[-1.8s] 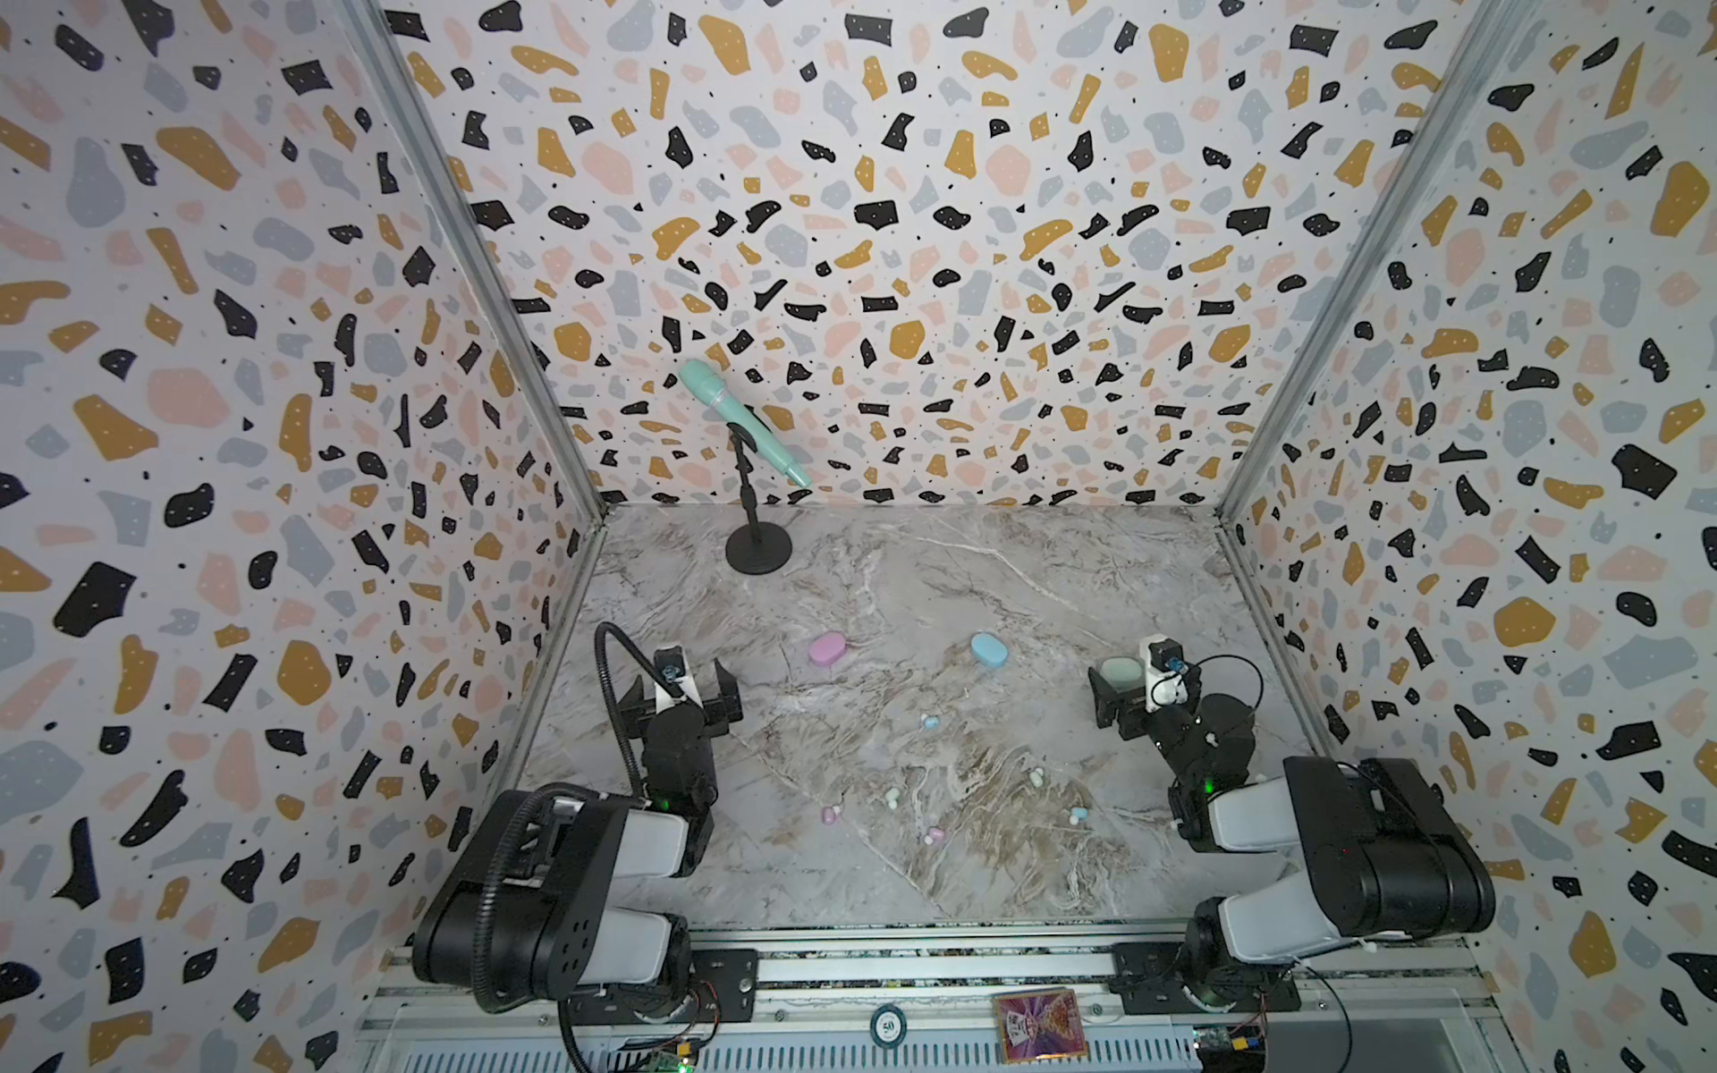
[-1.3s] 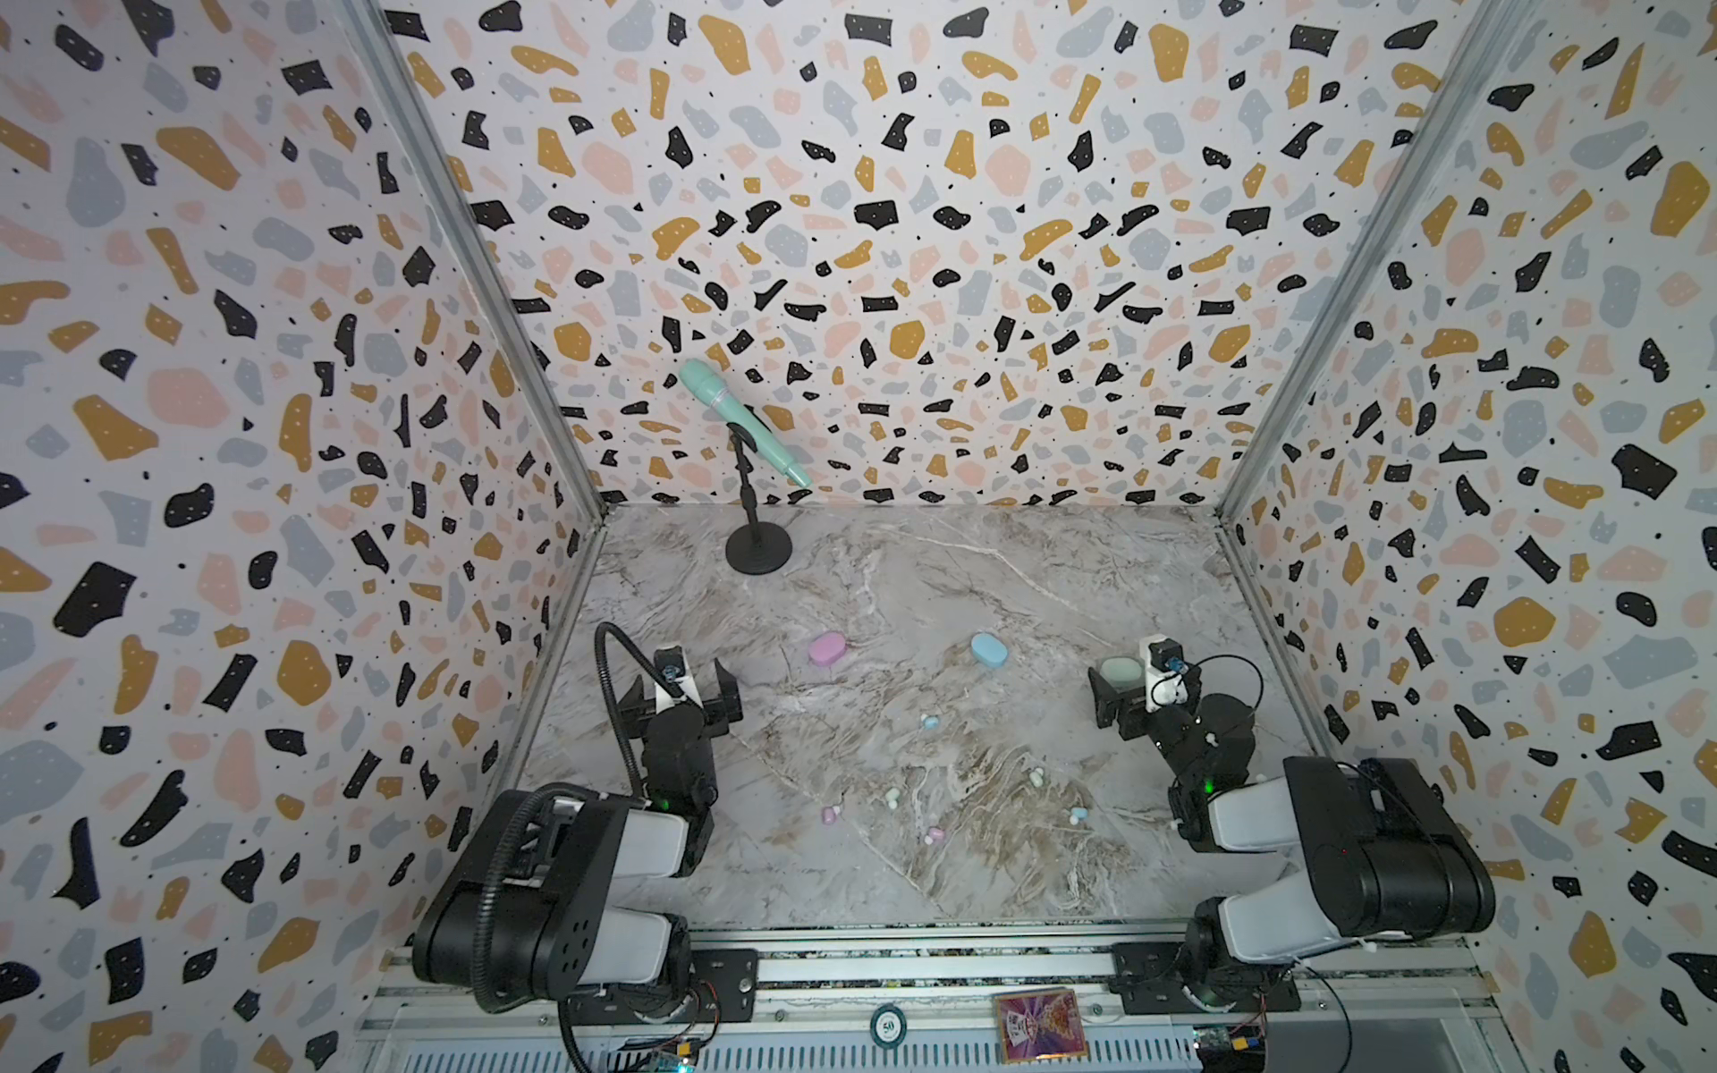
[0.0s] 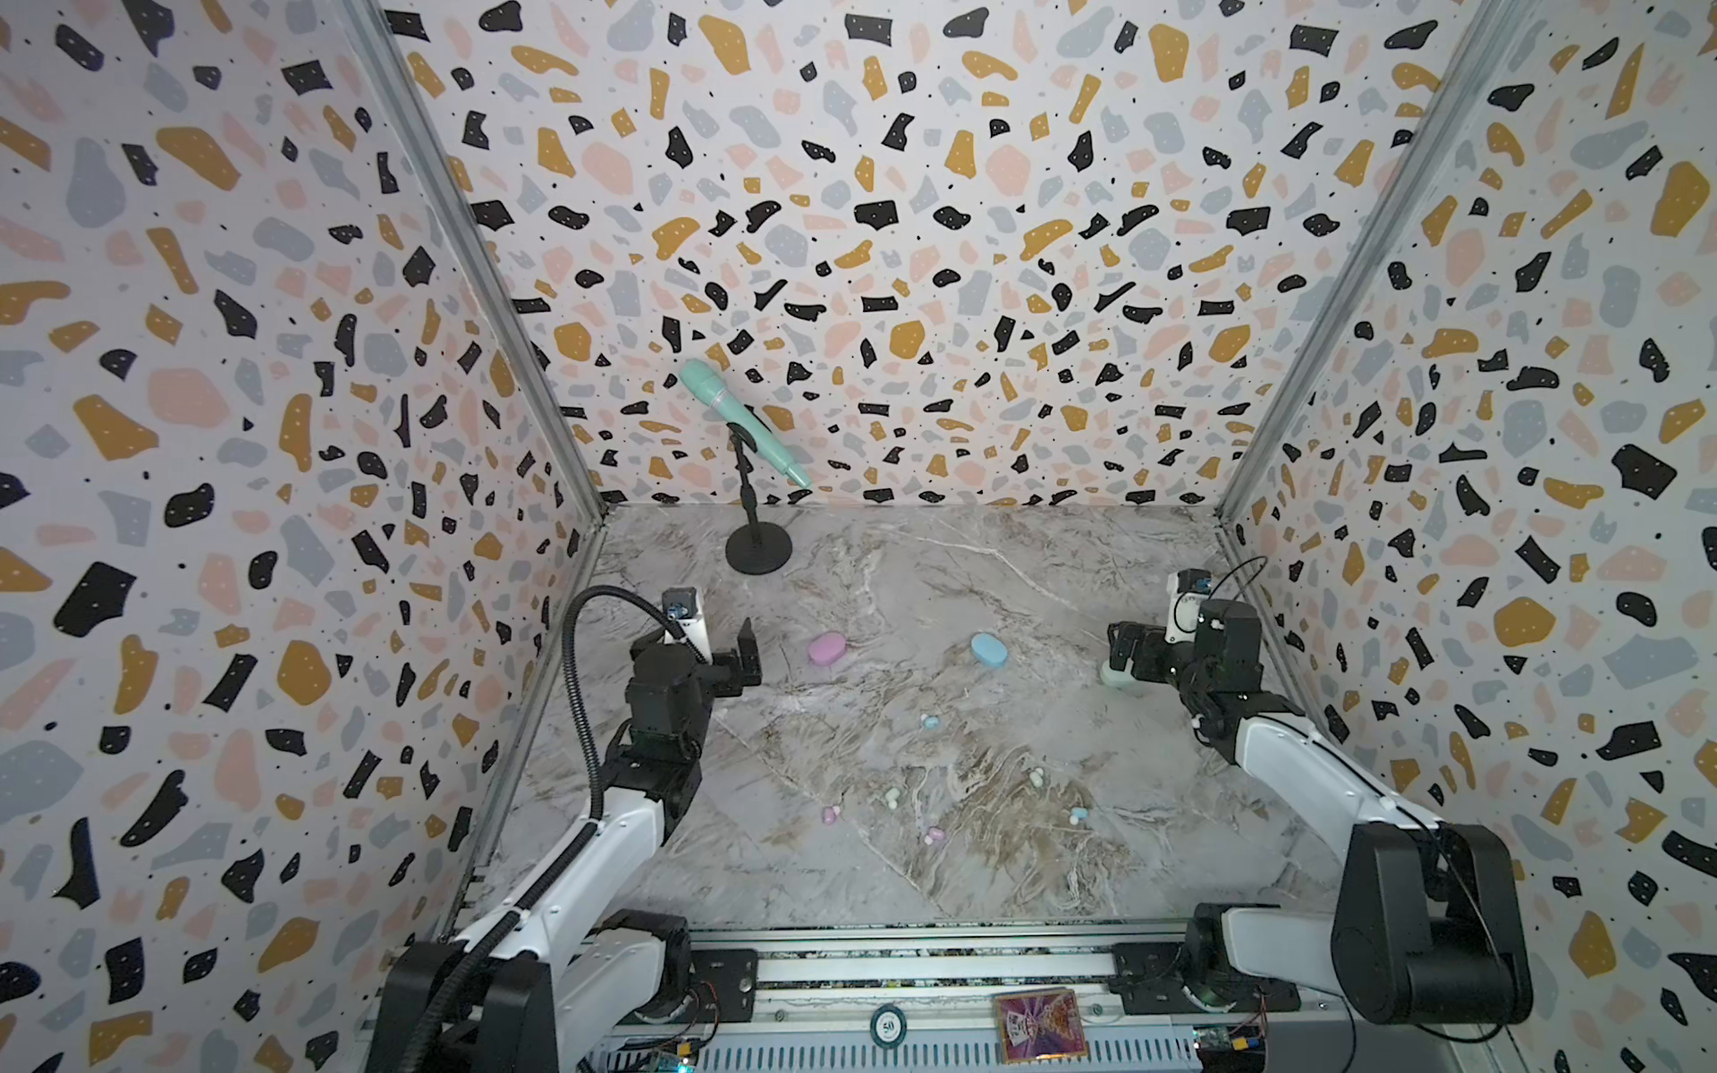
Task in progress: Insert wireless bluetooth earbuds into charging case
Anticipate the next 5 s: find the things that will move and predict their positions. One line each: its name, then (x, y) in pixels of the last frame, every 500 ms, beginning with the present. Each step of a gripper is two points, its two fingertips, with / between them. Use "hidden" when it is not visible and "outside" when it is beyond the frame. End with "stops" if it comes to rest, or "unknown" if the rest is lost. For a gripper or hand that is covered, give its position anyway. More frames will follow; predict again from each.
left gripper: (676, 617)/(748, 622) (704, 622)/(765, 628) (731, 628)/(782, 633) (759, 633)/(799, 638) (762, 633)/(802, 641) (762, 633)/(802, 641) (773, 633)/(813, 644) (829, 643)/(869, 672) (885, 653)/(926, 701) (942, 663)/(982, 730) (950, 665)/(984, 725)
right gripper: (1111, 663)/(1119, 628) (1108, 665)/(1116, 633) (1105, 668)/(1113, 638) (1103, 671)/(1111, 644) (1097, 673)/(1119, 655) (1100, 673)/(1121, 660) (1097, 671)/(1121, 660) (1053, 680)/(1072, 666) (1008, 690)/(1023, 672) (963, 700)/(974, 679) (961, 694)/(972, 672)

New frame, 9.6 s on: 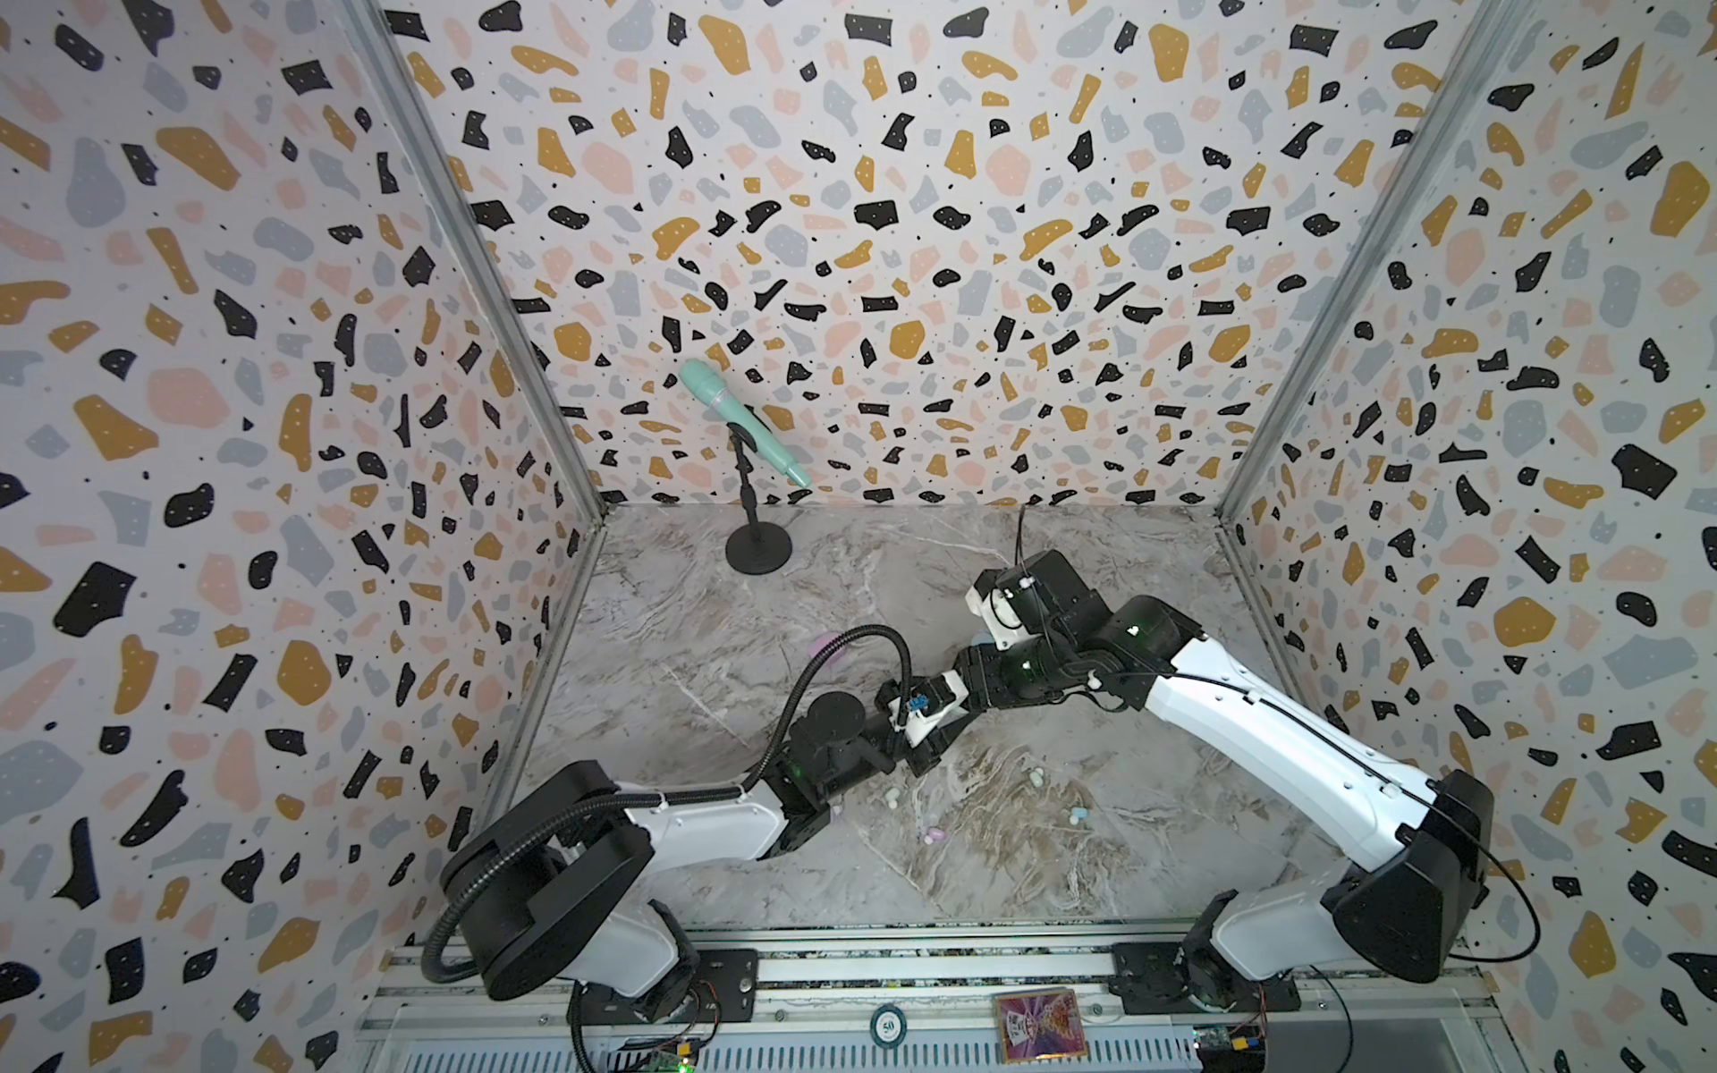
mint green charging case: hidden hidden (963, 714) (976, 730) stops
left gripper: (963, 679)/(982, 711) (963, 679)/(982, 711) (963, 695)/(982, 725) (977, 718)/(993, 751) (986, 732)/(1000, 767) stops
right gripper: (960, 700)/(963, 665) (960, 700)/(963, 665) (1001, 678)/(995, 653) (1018, 717)/(999, 692) (1010, 760)/(994, 739) (1000, 769)/(986, 749) (993, 767)/(979, 744) (997, 760)/(984, 741) (1007, 738)/(996, 719) (1010, 742)/(995, 723) (1003, 753)/(989, 736)

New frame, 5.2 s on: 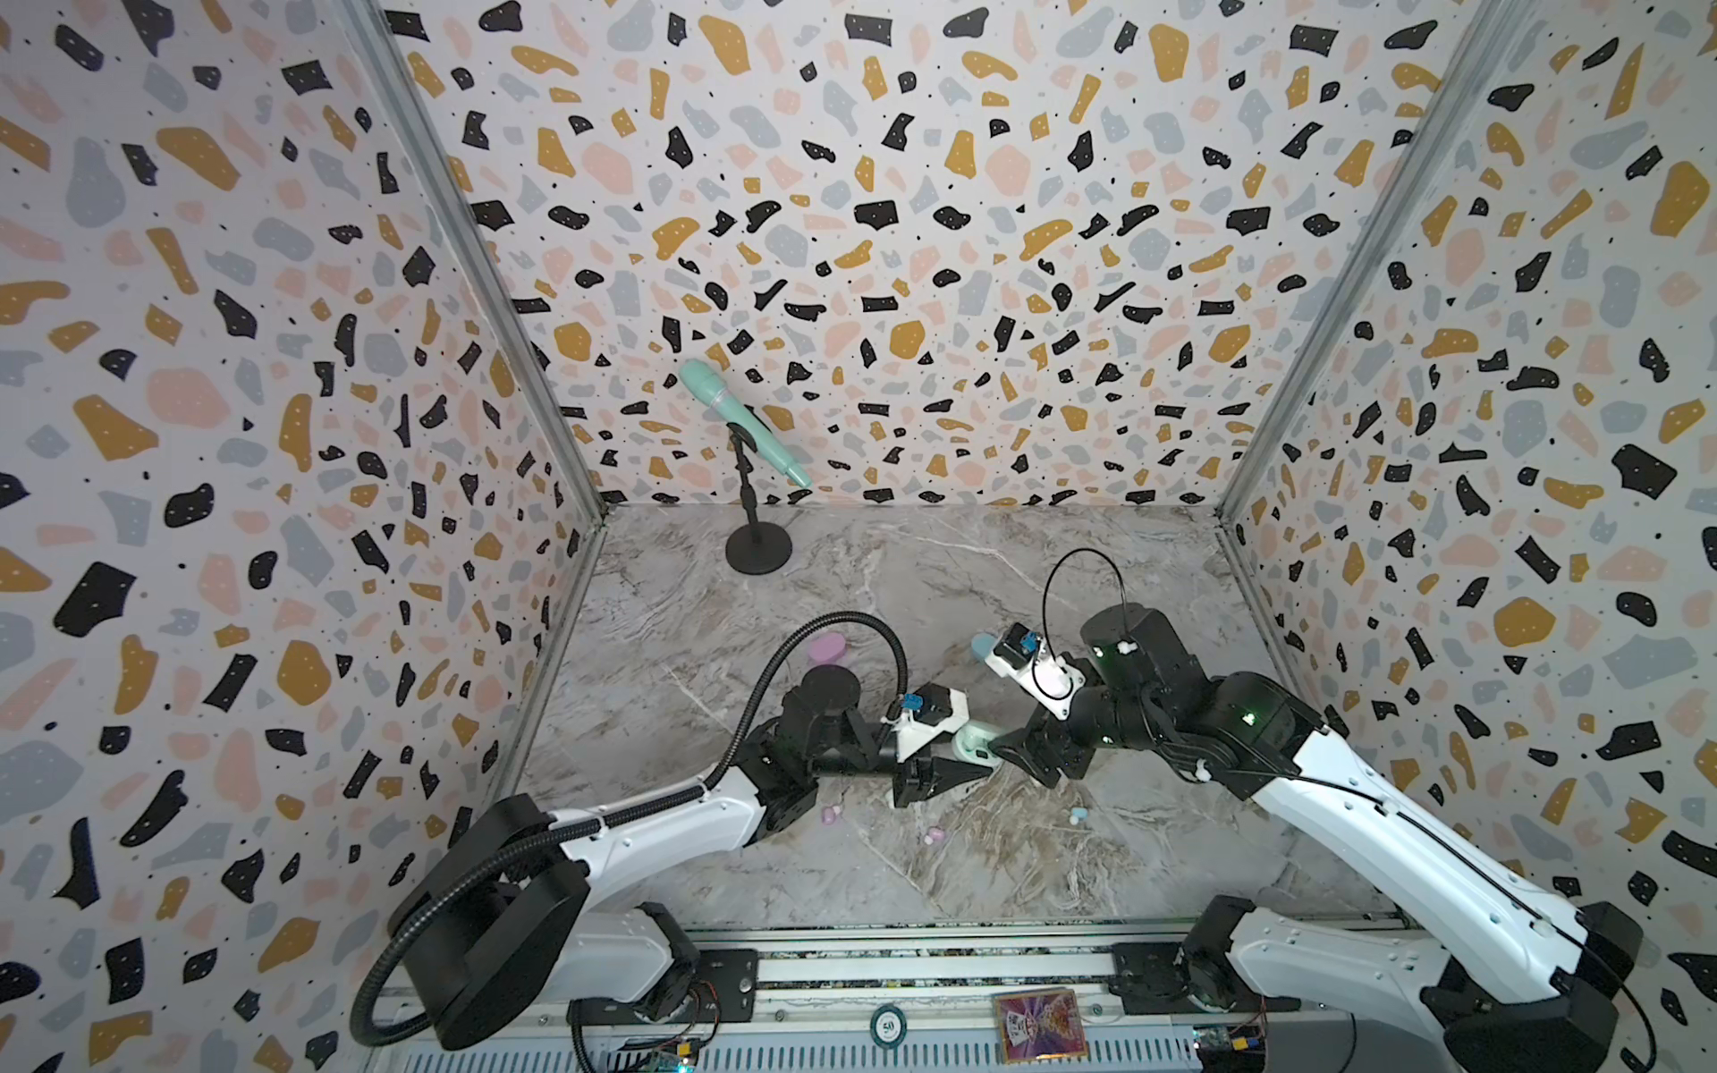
mint green charging case: (976, 743) (976, 736) (976, 732) (974, 732) (969, 727) (963, 722) (952, 722) stops
left gripper: (979, 732)/(993, 770) (977, 732)/(990, 768) (976, 732)/(990, 767) (976, 730)/(990, 765) (971, 724)/(987, 759) (966, 722)/(982, 754) (955, 722)/(971, 754) stops
right gripper: (1001, 756)/(987, 740) (998, 738)/(985, 719) (995, 732)/(985, 714) (995, 732)/(982, 714) (995, 732)/(982, 714) (993, 735)/(979, 716) (1020, 730)/(1006, 711) (1021, 772)/(1012, 753) (1018, 793)/(1009, 777) (1006, 788)/(995, 774) (984, 786)/(974, 770)

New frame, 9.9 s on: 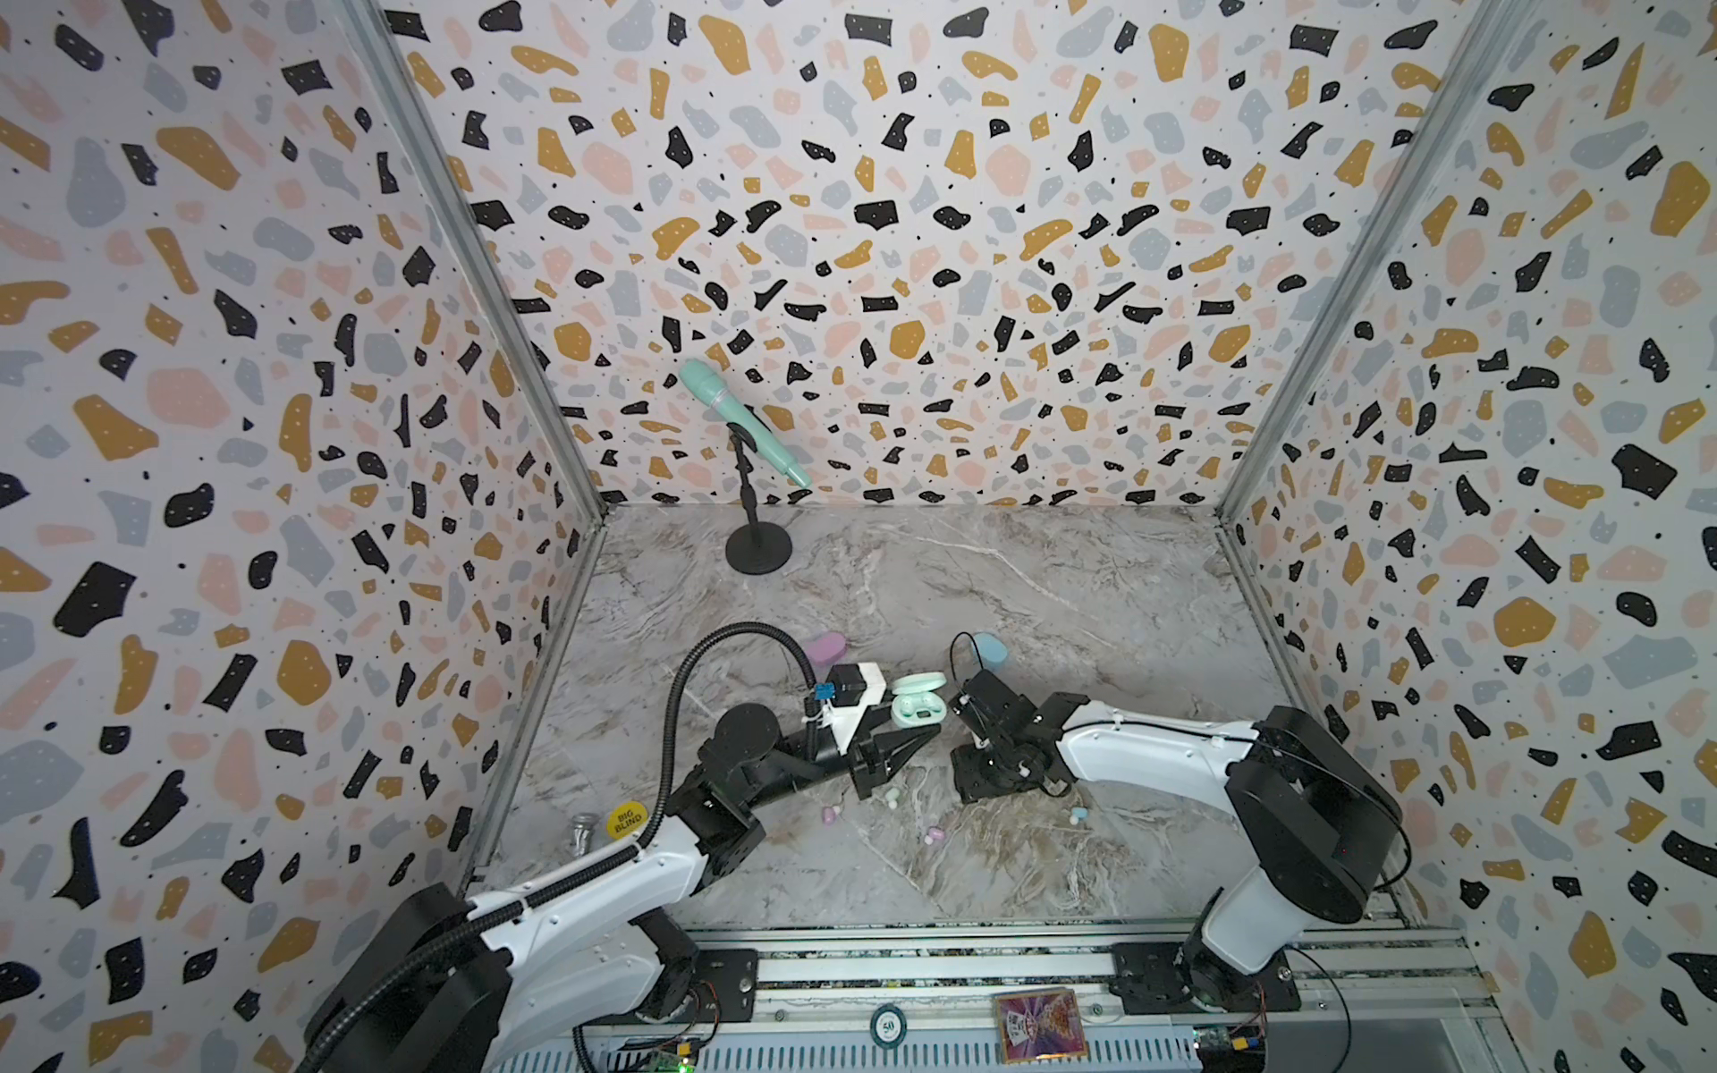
right gripper: (969, 802)/(958, 791) (987, 799)/(976, 789) (1027, 799)/(1017, 789) (1015, 799)/(1004, 785) (998, 799)/(987, 783) (980, 793)/(967, 779) (985, 796)/(974, 780) (955, 795)/(942, 781) (950, 797)/(936, 783) (958, 824)/(944, 810) (966, 832)/(955, 818)

